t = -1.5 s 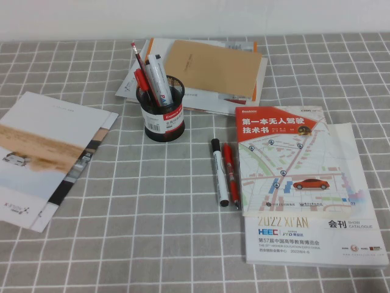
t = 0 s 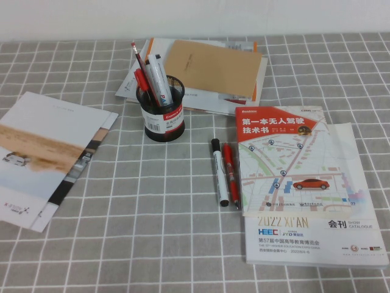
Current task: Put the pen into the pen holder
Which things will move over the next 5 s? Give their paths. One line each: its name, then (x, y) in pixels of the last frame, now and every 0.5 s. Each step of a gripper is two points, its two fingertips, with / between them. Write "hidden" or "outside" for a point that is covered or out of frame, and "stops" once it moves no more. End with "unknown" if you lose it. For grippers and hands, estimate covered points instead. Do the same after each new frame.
white marker with black cap: (220, 172) (220, 172) (220, 172) (220, 172) (220, 172) (220, 172) (220, 172) (217, 170) (202, 149) (183, 101) (185, 46)
robot's right gripper: outside outside (387, 142)/(387, 142) (271, 111)/(271, 111) (218, 144)/(218, 144) (222, 159)/(222, 159) (215, 176)/(226, 172) (214, 183)/(224, 180) (204, 154)/(210, 152) (175, 130)/(181, 128) (194, 45)/(200, 44)

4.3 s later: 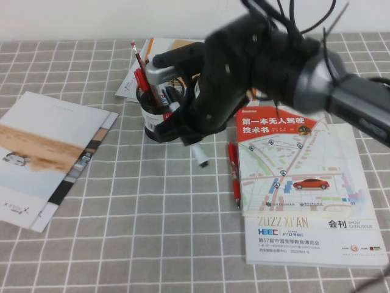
white marker with black cap: (184, 127) (182, 62) (191, 21) (172, 51) (165, 68) (166, 76) (167, 84) stops
robot's right gripper: (187, 137)/(193, 135) (176, 80)/(182, 78) (182, 38)/(188, 37) (162, 66)/(167, 64) (159, 75)/(174, 69) (187, 36)/(189, 36) (248, 41)/(248, 41) (376, 152)/(376, 152) outside outside outside

